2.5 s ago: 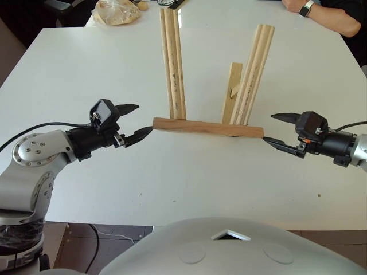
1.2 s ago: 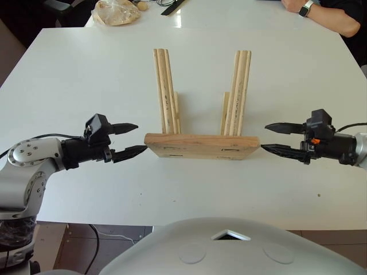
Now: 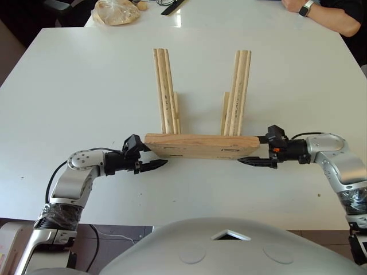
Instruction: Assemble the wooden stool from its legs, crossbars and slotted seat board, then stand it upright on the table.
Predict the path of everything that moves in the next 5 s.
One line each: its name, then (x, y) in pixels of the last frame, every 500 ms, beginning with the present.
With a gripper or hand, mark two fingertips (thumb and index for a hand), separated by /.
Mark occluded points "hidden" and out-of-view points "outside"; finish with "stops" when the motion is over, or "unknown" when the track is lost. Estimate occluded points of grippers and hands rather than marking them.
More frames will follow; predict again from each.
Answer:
wooden stool: (202, 117) (204, 114) (205, 113) (210, 111) (218, 107) (220, 81) (221, 55) (211, 49) (196, 64) (198, 65) (200, 67)
left gripper: (162, 146)/(169, 161) (164, 146)/(168, 155) (165, 146)/(169, 154) (162, 142)/(166, 151) (157, 136)/(161, 146) (162, 110)/(166, 117) (168, 85)/(171, 88) (171, 79)/(174, 80) (155, 98)/(160, 99) (132, 99)/(138, 101) (134, 93)/(139, 95)
right gripper: (242, 140)/(237, 160) (239, 142)/(234, 162) (236, 145)/(232, 159) (242, 149)/(237, 159) (252, 153)/(244, 163) (247, 103)/(243, 118) (242, 53)/(241, 74) (233, 50)/(233, 65) (240, 83)/(238, 86) (262, 79)/(253, 83) (263, 85)/(242, 90)

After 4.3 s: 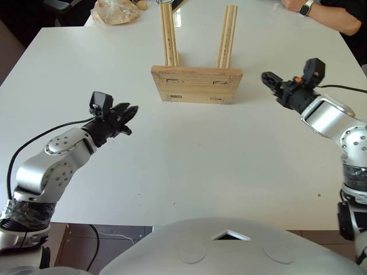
wooden stool: (198, 65) (198, 65) (202, 71) (206, 78) (211, 81) (207, 79) (195, 81) (201, 81) (201, 66) (196, 75) (190, 81)
left gripper: (130, 104)/(139, 106) (134, 92)/(138, 93) (134, 94)/(140, 96) (135, 96)/(143, 100) (142, 100)/(149, 103) (152, 105)/(156, 106) (152, 108)/(156, 111) (151, 101)/(154, 105) (141, 76)/(144, 80) (146, 83)/(150, 88) (149, 91)/(153, 95)
right gripper: (265, 73)/(261, 76) (258, 89)/(239, 93) (271, 79)/(248, 84) (284, 68)/(256, 74) (294, 62)/(268, 65) (281, 74)/(265, 76) (249, 97)/(238, 110) (261, 94)/(248, 109) (283, 60)/(264, 77) (281, 53)/(260, 72) (277, 48)/(255, 69)

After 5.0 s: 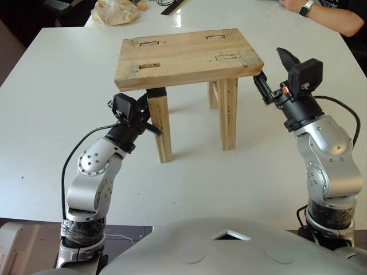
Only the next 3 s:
left gripper: (149, 91)/(153, 95) (143, 111)/(147, 113) (91, 76)/(96, 77) (104, 96)/(112, 96) (113, 107)/(123, 107) (119, 105)/(129, 105) (123, 104)/(133, 104)
right gripper: (277, 48)/(255, 69) (274, 63)/(251, 76) (321, 61)/(295, 66) (301, 85)/(277, 89) (297, 78)/(272, 80) (318, 22)/(285, 23) outside
human hand with wristwatch: (283, 0)/(280, 2) (283, 0)/(280, 2) (276, 0)/(270, 2) stops

